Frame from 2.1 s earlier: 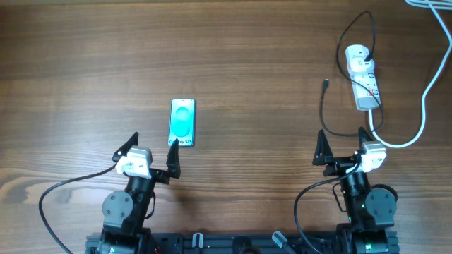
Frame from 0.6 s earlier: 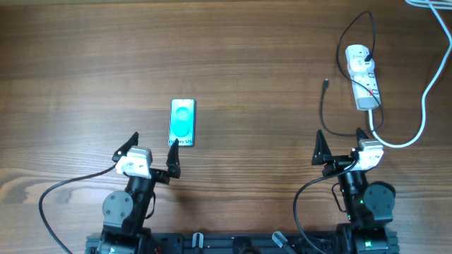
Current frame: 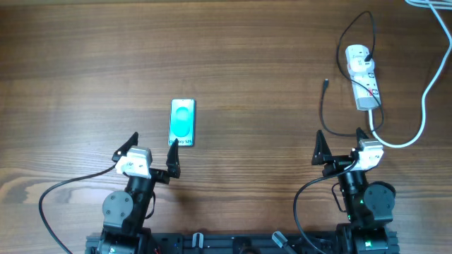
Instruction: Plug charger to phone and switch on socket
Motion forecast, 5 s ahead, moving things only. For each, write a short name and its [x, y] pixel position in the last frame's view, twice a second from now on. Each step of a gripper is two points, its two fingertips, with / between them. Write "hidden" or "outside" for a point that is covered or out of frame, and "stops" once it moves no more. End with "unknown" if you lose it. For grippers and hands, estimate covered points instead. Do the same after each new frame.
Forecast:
blue-screen smartphone: [182, 123] [182, 123] [182, 123] [182, 123] [182, 123] [182, 123] [181, 122] [180, 122] [180, 122] [187, 123] [203, 125]
robot's left gripper: [138, 133]/[175, 139] [138, 136]/[174, 141] [134, 121]/[173, 125] [146, 116]/[185, 120] [163, 112]/[199, 114] [170, 119]/[202, 120] [165, 124]/[196, 123] [169, 124]/[191, 123] [172, 124]/[191, 123] [178, 124]/[197, 121] [194, 129]/[211, 122]

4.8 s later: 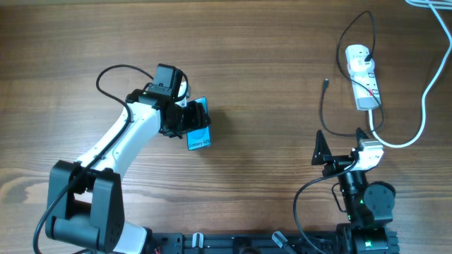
blue-screen smartphone: [196, 123] [212, 127] [230, 123] [236, 116] [238, 110] [234, 104] [229, 98] [224, 95] [217, 95] [213, 95] [218, 96]
robot's left gripper: [190, 127]/[208, 122] [203, 133]/[219, 123] [225, 131]/[236, 116] [233, 125]/[242, 109] [235, 118]/[243, 100] [237, 111]/[243, 92] [225, 104]/[234, 88] [216, 100]/[228, 86] [208, 106]/[223, 93] [207, 105]/[219, 87] [210, 108]/[221, 90]
robot's right gripper: [320, 131]/[356, 129] [320, 131]/[356, 129] [320, 131]/[356, 129] [320, 131]/[356, 129] [319, 131]/[352, 130] [291, 148]/[295, 152] [285, 158]/[300, 152] [287, 158]/[309, 152] [291, 138]/[315, 127] [234, 133]/[256, 117] [218, 114]/[237, 103]

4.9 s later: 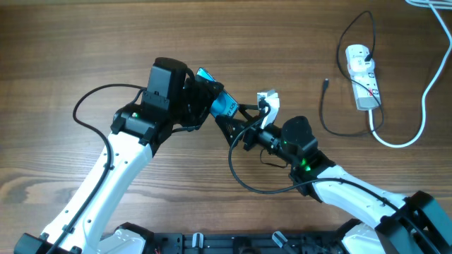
blue-screen smartphone: [215, 95] [226, 100] [230, 101] [230, 102] [230, 102] [229, 103] [227, 105] [229, 114] [232, 121] stops
robot's left gripper: [210, 107]/[221, 89] [218, 114]/[231, 97] [224, 113]/[236, 95] [223, 114]/[236, 97] [223, 114]/[236, 97] [223, 115]/[236, 98] [222, 116]/[237, 95] [188, 120]/[215, 97] [181, 135]/[204, 106] [213, 130]/[227, 104] [220, 123]/[230, 103]
robot's right gripper: [218, 117]/[238, 106] [221, 109]/[238, 101] [221, 108]/[234, 103] [224, 106]/[232, 103] [224, 106]/[229, 105] [227, 106]/[228, 106] [227, 107]/[227, 107] [242, 110]/[242, 111] [234, 120]/[234, 121] stops

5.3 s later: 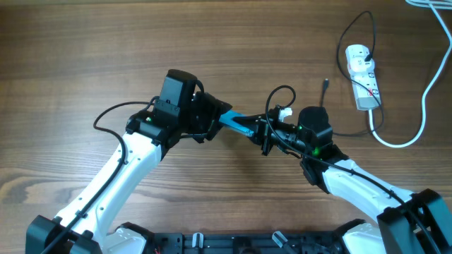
blue-screen smartphone: [232, 121] [232, 120] [232, 116] [214, 106] [212, 103] [221, 106] [228, 109] [228, 109] [222, 105] [205, 97] [203, 97]
black charger cable: [354, 79] [354, 79] [354, 79] [354, 79] [353, 79] [353, 79] [352, 79] [341, 83] [330, 87] stops
robot's left gripper: [224, 121]/[231, 107] [230, 121]/[236, 108] [232, 112]/[232, 111] [211, 105]/[211, 104] [215, 99]/[216, 99] [231, 101]/[232, 101] [232, 101]/[232, 101] [232, 101]/[232, 101] [226, 99]/[226, 98] [206, 90]/[207, 89] [206, 90]/[206, 89]
robot's right gripper: [235, 120]/[235, 121] [235, 119]/[234, 120] [236, 116]/[236, 117] [238, 120]/[238, 133] [253, 127]/[270, 138] [312, 84]/[336, 100] [313, 86]/[332, 97] [301, 96]/[302, 96] [265, 118]/[274, 120] [259, 116]/[273, 115] [272, 117]/[278, 116]

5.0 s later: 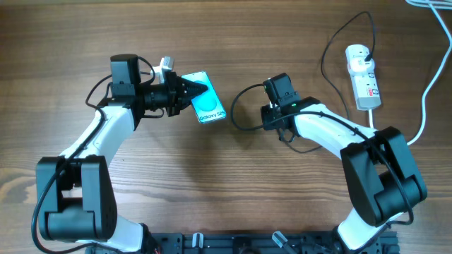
blue-screen smartphone: [203, 97] [203, 96] [204, 88] [206, 80] [213, 80] [213, 79] [211, 78] [210, 78] [190, 71] [168, 67] [148, 71]
black charger cable: [330, 87] [328, 88] [316, 92] [306, 94] [299, 93] [298, 92] [299, 90] [302, 83] [299, 84] stops
robot's left gripper: [206, 90]/[206, 89] [207, 90]/[207, 90] [207, 79]/[207, 79] [216, 74]/[216, 74] [218, 72]/[218, 71] [217, 71]/[218, 71] [216, 70]/[216, 69] [215, 69]/[215, 69] [216, 69]/[217, 69] [161, 57]/[161, 57] [151, 63]/[150, 62]
robot's right gripper: [272, 117]/[278, 116] [273, 118]/[273, 118] [256, 132]/[256, 132] [239, 132]/[239, 132] [228, 126]/[228, 126] [227, 122]/[227, 122] [227, 120]/[227, 120] [233, 112]/[233, 112] [225, 113]/[225, 113] [225, 115]/[240, 113] [209, 112]/[220, 107]

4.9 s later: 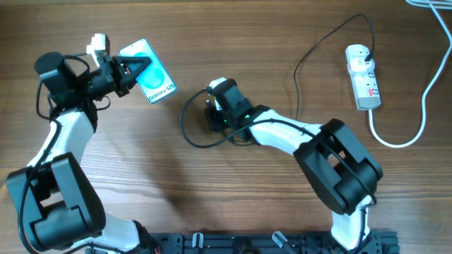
blue-screen smartphone: [148, 71] [148, 73] [158, 76] [167, 75] [169, 75] [179, 76] [197, 72] [202, 69] [199, 67] stops
black charger cable: [296, 85] [296, 85] [321, 85] [321, 85] [317, 84] [312, 91] [304, 91] [298, 91] [294, 87] stops
robot's left gripper: [150, 63]/[150, 62] [151, 64]/[151, 64] [163, 68]/[163, 68] [171, 67]/[171, 66] [173, 67]/[173, 67] [184, 68]/[184, 68] [208, 64]/[208, 64] [203, 59]/[204, 59] stops
robot's right gripper: [207, 114]/[222, 108] [214, 117]/[216, 116] [260, 115]/[271, 114] [254, 107]/[264, 107] [254, 104]/[254, 104] [247, 121]/[247, 121] [231, 126]/[231, 126] [225, 118]/[225, 118] [218, 107]/[218, 107] stops

